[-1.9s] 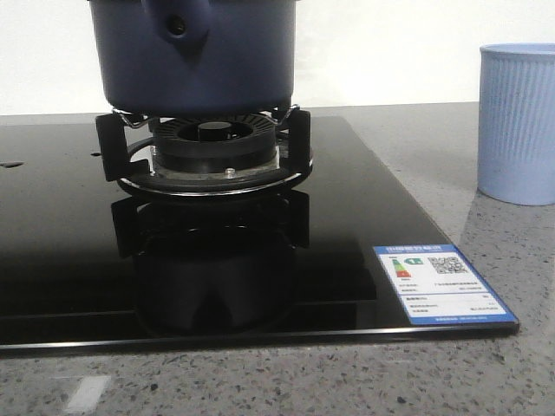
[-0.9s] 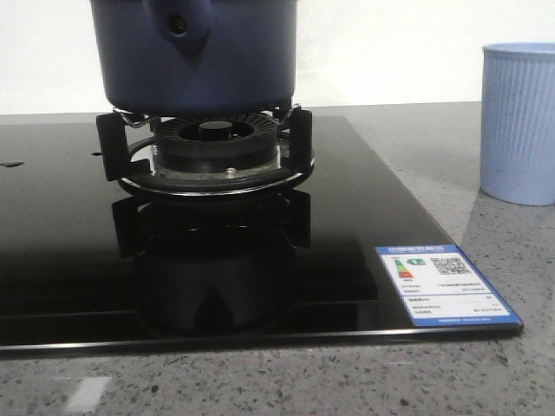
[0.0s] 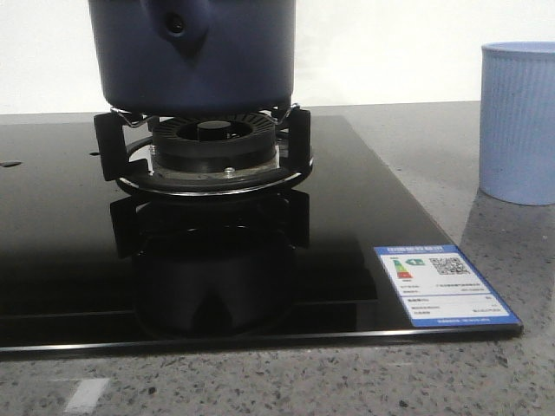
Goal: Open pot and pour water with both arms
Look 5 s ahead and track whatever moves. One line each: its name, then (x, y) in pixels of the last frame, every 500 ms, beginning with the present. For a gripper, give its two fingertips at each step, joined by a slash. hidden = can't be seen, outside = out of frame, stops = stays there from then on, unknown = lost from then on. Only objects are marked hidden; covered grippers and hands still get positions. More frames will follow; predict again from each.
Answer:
light blue ribbed cup: (523, 123) (523, 123) (523, 123) (523, 123) (523, 123) (523, 123) (523, 123) (523, 123) (525, 116) (527, 109) (526, 71)
right gripper: outside outside outside outside outside outside outside (521, 80)/(545, 69) (508, 96)/(533, 81) (495, 113)/(522, 93) (484, 89)/(513, 69)

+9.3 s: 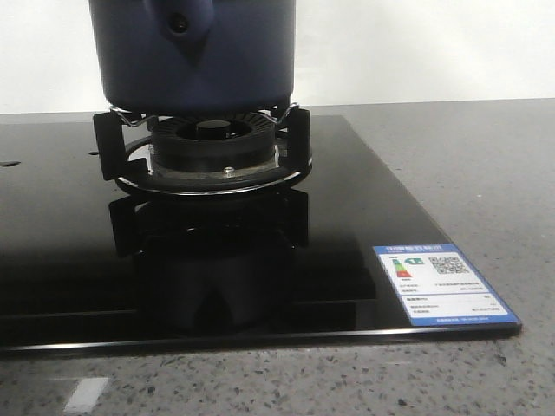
light blue ribbed cup: hidden hidden hidden (546, 49) (541, 106) stops
right gripper: outside outside outside (525, 62)/(548, 52) (521, 81)/(546, 73) outside outside outside outside outside outside

